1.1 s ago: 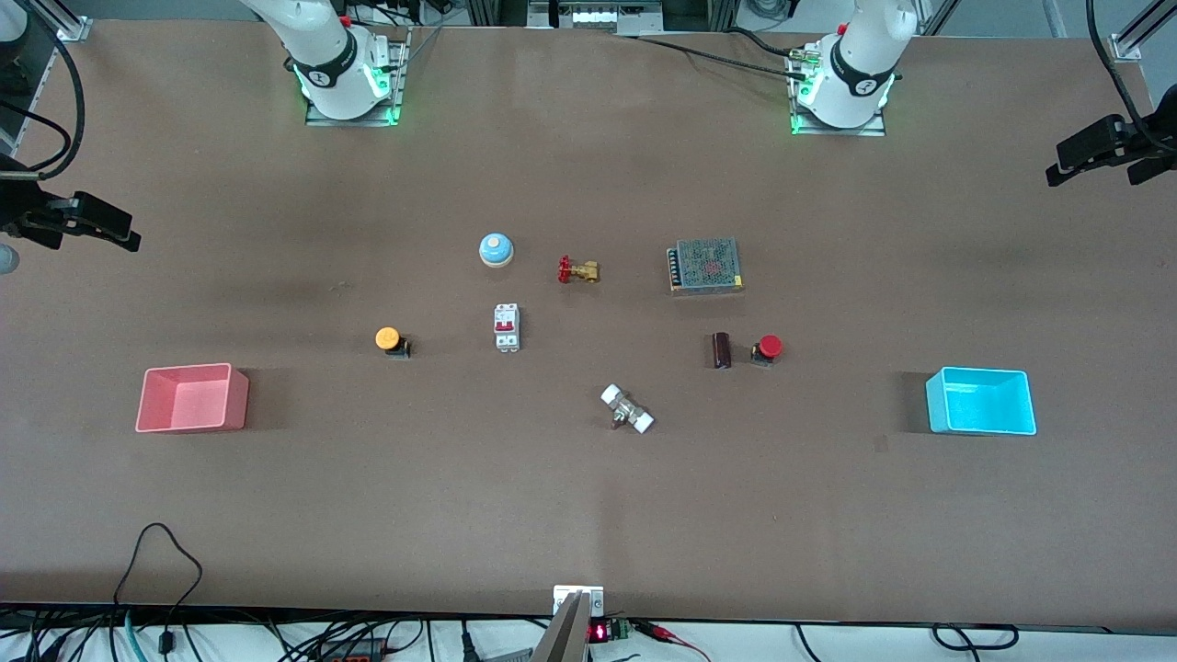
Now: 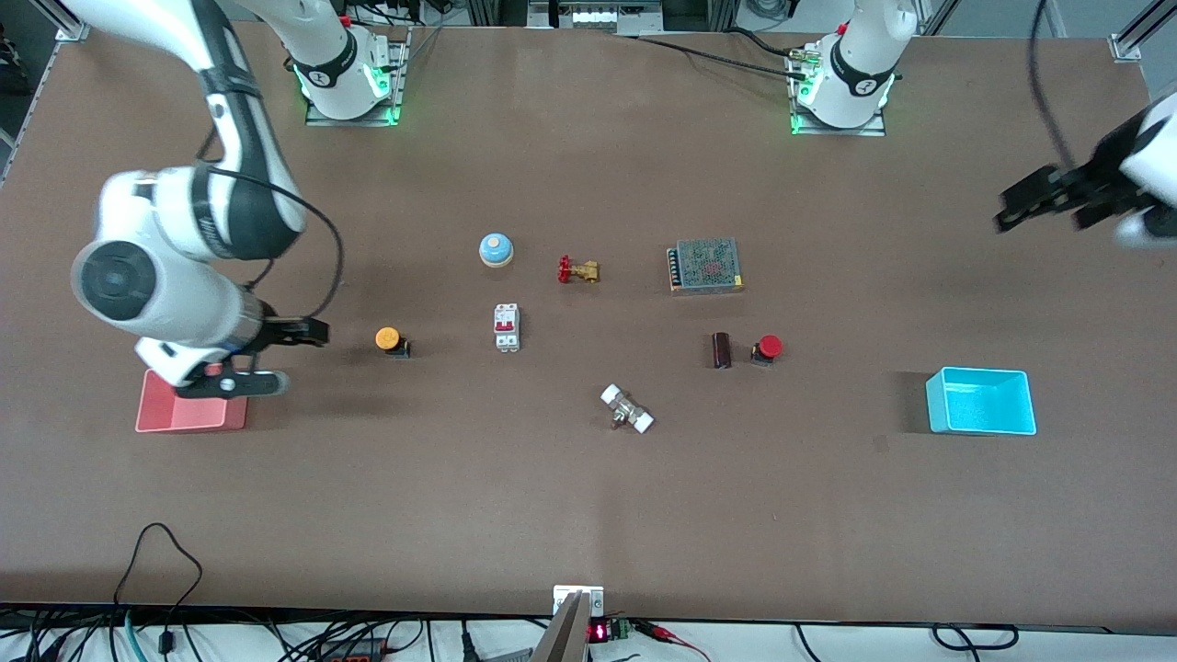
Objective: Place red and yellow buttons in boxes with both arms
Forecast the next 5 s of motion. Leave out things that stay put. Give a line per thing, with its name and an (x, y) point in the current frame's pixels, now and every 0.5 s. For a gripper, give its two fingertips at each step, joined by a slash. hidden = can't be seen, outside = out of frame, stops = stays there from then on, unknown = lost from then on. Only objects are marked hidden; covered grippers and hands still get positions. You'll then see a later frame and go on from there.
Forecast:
yellow push button: (392, 342) (392, 342) (392, 342) (392, 342) (392, 342) (392, 342) (392, 342) (304, 363) (220, 380) (186, 387) (179, 391)
red push button: (767, 349) (767, 349) (767, 349) (767, 349) (767, 349) (767, 349) (783, 354) (912, 367) (982, 377) (990, 389) (986, 398)
robot's left gripper: (1001, 226)/(1074, 223) (853, 329)/(914, 333) (768, 360)/(820, 364) (750, 351)/(800, 354) (745, 347)/(792, 351) (748, 350)/(784, 352) (770, 363)/(788, 364) (910, 376)/(931, 377) (980, 378)/(1000, 378) (980, 396)/(999, 396) (971, 405)/(989, 405)
robot's right gripper: (258, 343)/(317, 341) (336, 347)/(390, 345) (352, 347)/(403, 345) (365, 344)/(415, 343) (372, 342)/(411, 342) (378, 341)/(406, 341) (381, 342)/(403, 341) (308, 363)/(333, 366) (208, 375)/(234, 379) (167, 383)/(192, 385) (168, 387)/(192, 389)

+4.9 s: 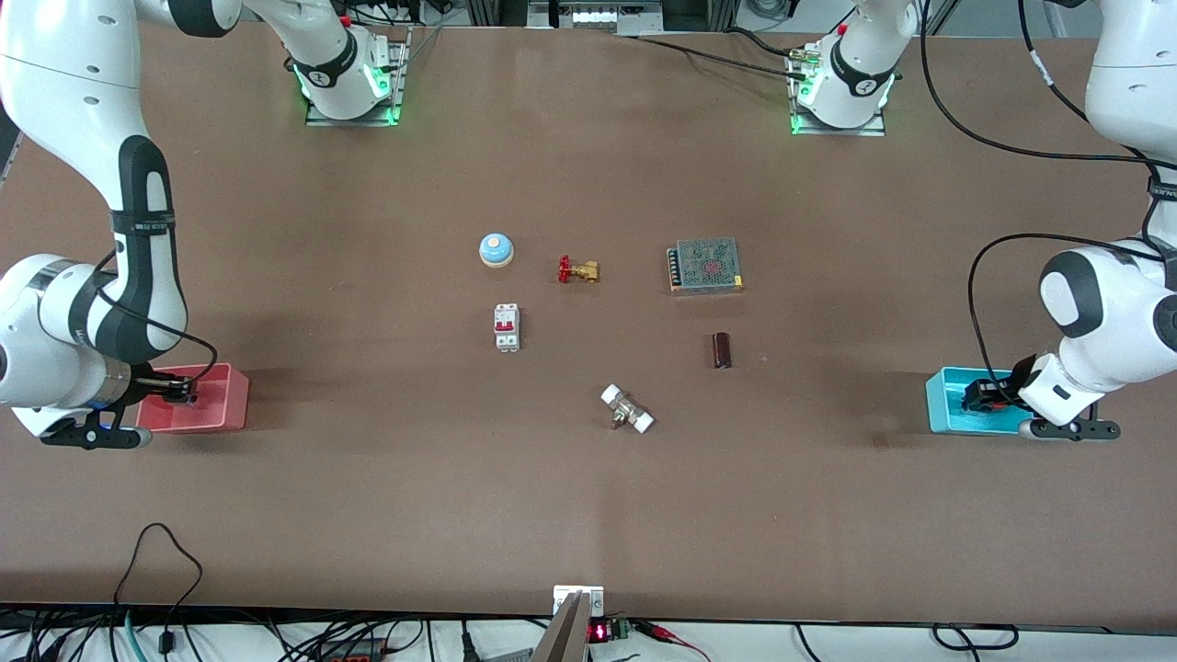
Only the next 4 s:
robot's left gripper: (974, 404)/(993, 405) (963, 405)/(992, 406) (973, 412)/(1024, 412) (1019, 398)/(1076, 397) (979, 335)/(1043, 336) (990, 283)/(1064, 286) (1034, 243)/(1108, 247) (1032, 198)/(1107, 202) (1034, 185)/(1111, 187)
robot's right gripper: (166, 386)/(191, 388) (178, 388)/(202, 390) (186, 394)/(209, 395) (181, 398)/(217, 399) (169, 403)/(220, 404) (140, 385)/(194, 386) (155, 366)/(215, 362) (184, 331)/(247, 328) (64, 279)/(136, 278)

